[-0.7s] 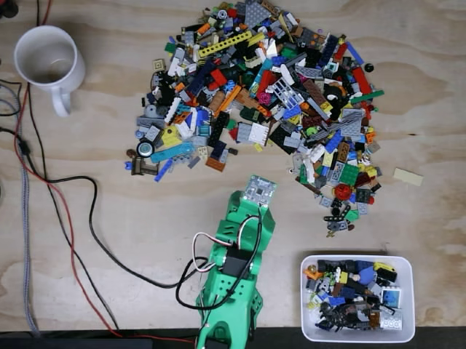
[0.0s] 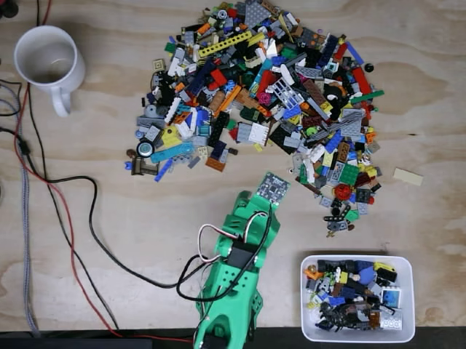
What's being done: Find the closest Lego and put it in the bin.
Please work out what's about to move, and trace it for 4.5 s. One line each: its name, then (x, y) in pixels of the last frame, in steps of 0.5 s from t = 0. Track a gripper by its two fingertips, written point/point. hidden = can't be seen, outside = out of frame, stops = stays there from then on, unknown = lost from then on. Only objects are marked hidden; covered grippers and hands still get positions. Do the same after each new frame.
small gray Lego piece: (328, 191) (328, 191) (328, 191) hidden hidden hidden hidden hidden (349, 302) (349, 302)
gripper: (262, 212)/(251, 204) (292, 198)/(289, 186) (307, 200)/(307, 187) (313, 198)/(313, 188) (315, 192)/(315, 188) (321, 187)/(321, 182) (338, 284)/(340, 279) (351, 276)/(354, 262) (275, 195)/(267, 189) unknown

